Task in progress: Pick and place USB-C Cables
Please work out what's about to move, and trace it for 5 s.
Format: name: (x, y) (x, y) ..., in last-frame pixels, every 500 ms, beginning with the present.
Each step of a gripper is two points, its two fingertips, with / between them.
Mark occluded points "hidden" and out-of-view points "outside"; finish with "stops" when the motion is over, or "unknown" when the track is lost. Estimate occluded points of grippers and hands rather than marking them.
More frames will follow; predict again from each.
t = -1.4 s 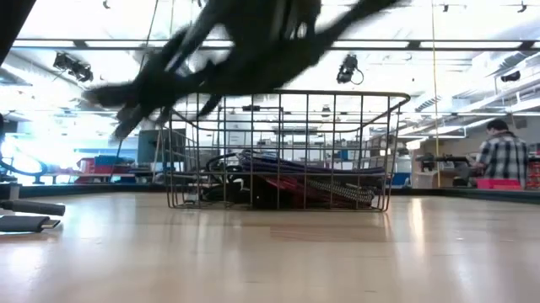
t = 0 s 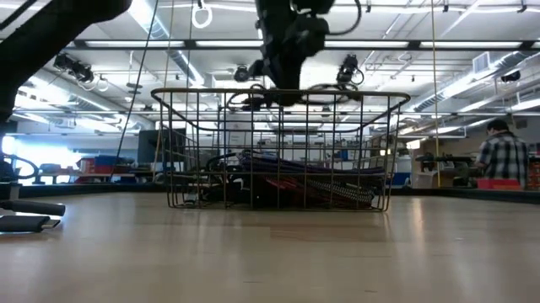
black bundled cable: (292, 98) (292, 109) (291, 121) (292, 132) (294, 143) (295, 151) stops
robot's left gripper: (292, 100)/(294, 99) (287, 133)/(289, 133) (291, 136)/(293, 135) (292, 137)/(294, 136) (291, 150)/(293, 150) (285, 144)/(301, 140) (288, 38)/(303, 18) outside outside outside outside

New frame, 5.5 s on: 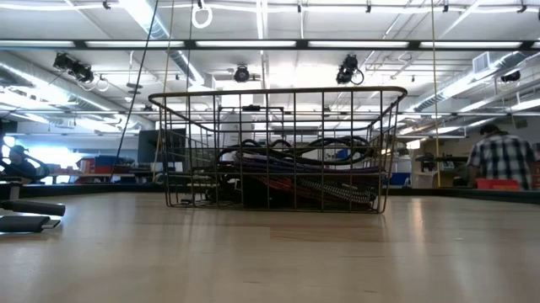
gold wire basket: (278, 150) (278, 150) (278, 150) (278, 150) (278, 150) (278, 150) (290, 148) (303, 147) stops
black bundled cable: (295, 151) (295, 151) (295, 151) (295, 151) (295, 151) (295, 151) (305, 152) (314, 152) stops
green braided cable: hidden hidden hidden (468, 6) (339, 5) (310, 82) (330, 98) (350, 114) (351, 126) (348, 137) (347, 143)
robot's right gripper: outside outside outside outside outside (318, 84)/(317, 85) (338, 119)/(337, 121) (379, 123)/(377, 124) (344, 111)/(336, 121) outside outside

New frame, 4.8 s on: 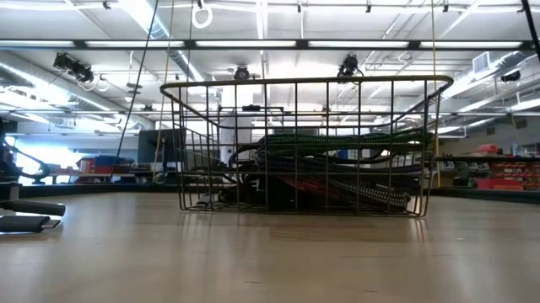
red braided cable: hidden hidden hidden hidden hidden (537, 244) hidden hidden (319, 51) (327, 81) (336, 119)
robot's right gripper: outside outside outside outside outside outside outside outside (318, 32)/(318, 32) (310, 60)/(310, 61) (323, 90)/(323, 91)

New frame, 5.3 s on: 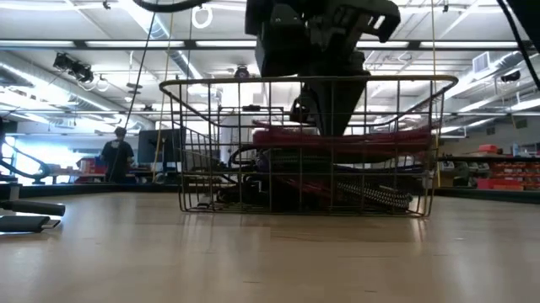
black bundled cable: (25, 216) (25, 216) (25, 216) (25, 216) (25, 216) (25, 216) (25, 216) (23, 215) (24, 212) (29, 129) (95, 5)
robot's right gripper: (336, 140)/(335, 141) (340, 106)/(333, 118) (358, 34)/(354, 47) outside outside outside outside outside outside stops

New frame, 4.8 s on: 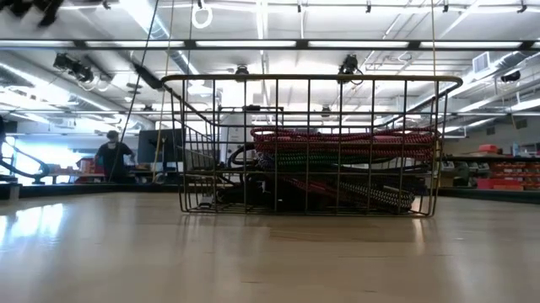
black bundled cable: (34, 7) (187, 3) (237, 29) (262, 62) (286, 94) (284, 114) (278, 121) (279, 113) (288, 121) (286, 142) (291, 144)
robot's left gripper: (73, 17)/(70, 14) outside outside (318, 41)/(318, 40) (327, 88)/(327, 88) (314, 114)/(315, 113) (311, 119)/(310, 118) (318, 108)/(317, 107) (322, 115)/(322, 114) (315, 148)/(314, 148) (327, 146)/(326, 146)

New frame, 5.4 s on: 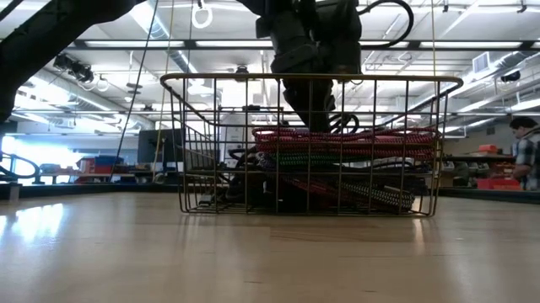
gold wire basket: (310, 146) (310, 146) (310, 146) (310, 146) (310, 146) (310, 146) (308, 145) (298, 144) (292, 143) stops
black bundled cable: (316, 162) (316, 162) (316, 162) (316, 162) (316, 162) (316, 162) (314, 162) (305, 162) (300, 162) stops
green braided cable: (344, 159) (344, 159) (344, 159) (344, 159) (344, 159) (344, 159) (343, 159) (334, 159) (329, 159) stops
red braided cable: (346, 144) (346, 144) (346, 144) (346, 144) (346, 144) (346, 144) (344, 144) (336, 143) (332, 142) stops
black bundled cable: (291, 144) (292, 146) (292, 146) (292, 146) (292, 146) (292, 146) (290, 146) (282, 145) (277, 145) stops
robot's left gripper: (328, 145)/(327, 145) (329, 146)/(326, 142) (336, 94)/(334, 86) (295, 3)/outside outside outside outside outside outside outside (169, 7)/(169, 7)
robot's right gripper: outside outside outside outside (437, 43)/(437, 43) (433, 130)/(433, 130) (397, 127)/(397, 127) (402, 111)/(402, 111) (420, 53)/(420, 53) (353, 28)/(353, 28) (347, 14)/(347, 14)

